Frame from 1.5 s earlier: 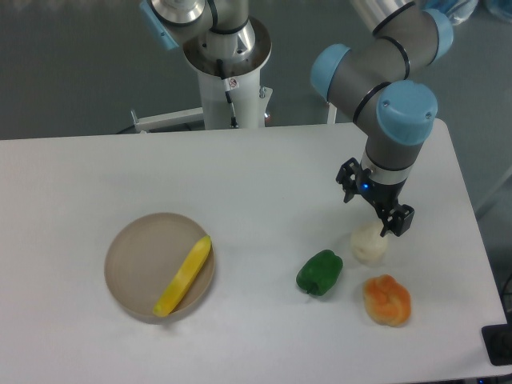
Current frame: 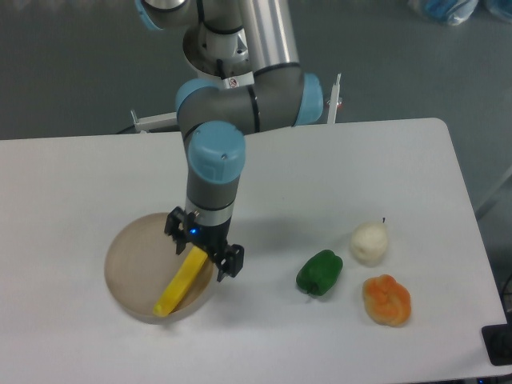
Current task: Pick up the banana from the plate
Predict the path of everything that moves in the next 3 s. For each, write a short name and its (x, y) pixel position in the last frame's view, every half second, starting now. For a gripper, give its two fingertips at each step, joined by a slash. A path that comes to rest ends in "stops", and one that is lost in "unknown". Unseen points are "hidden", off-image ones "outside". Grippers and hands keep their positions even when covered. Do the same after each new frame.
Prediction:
yellow banana: (183, 276) (183, 276) (183, 276) (181, 274) (191, 264) (259, 232) (333, 198)
gripper: (218, 275)/(181, 251) (186, 303)/(146, 282) (178, 319)/(138, 299) (161, 308)/(150, 304) (159, 294)/(159, 294) (211, 278)/(211, 278) (309, 223)/(309, 223)

